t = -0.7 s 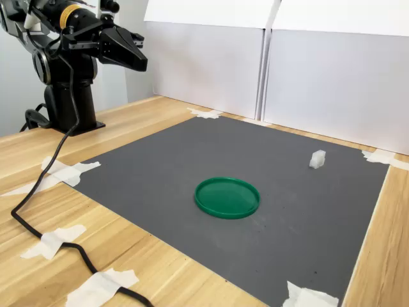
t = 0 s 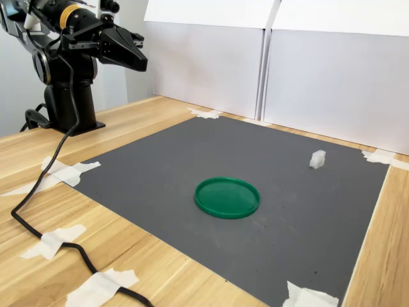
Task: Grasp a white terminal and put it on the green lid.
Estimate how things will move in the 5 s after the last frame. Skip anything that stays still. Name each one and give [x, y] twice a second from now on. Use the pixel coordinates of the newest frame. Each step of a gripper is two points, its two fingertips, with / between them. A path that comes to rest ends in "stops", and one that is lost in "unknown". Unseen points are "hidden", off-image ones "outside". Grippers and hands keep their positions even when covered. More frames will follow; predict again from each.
black robot gripper: [144, 66]/[146, 65] [148, 58]/[151, 57] [153, 50]/[156, 49] [156, 45]/[158, 44] outside outside [307, 44]/[302, 43] [337, 80]/[319, 77] [333, 118]/[311, 110] [329, 156]/[303, 144] [323, 163]/[308, 155]

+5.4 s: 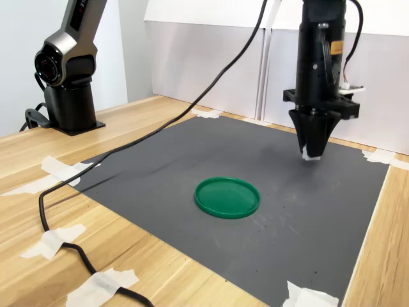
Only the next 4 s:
white terminal: [312, 152] [293, 98] [238, 141] [227, 169] [224, 191] [220, 203] stops
black robot gripper: [315, 156]/[309, 152] [296, 102]/[291, 97] [238, 146]/[238, 140] [227, 173]/[228, 166] [231, 168]/[231, 159] [226, 124]/[225, 115] [206, 84]/[204, 78] [177, 61]/[176, 57] [148, 37]/[148, 35]

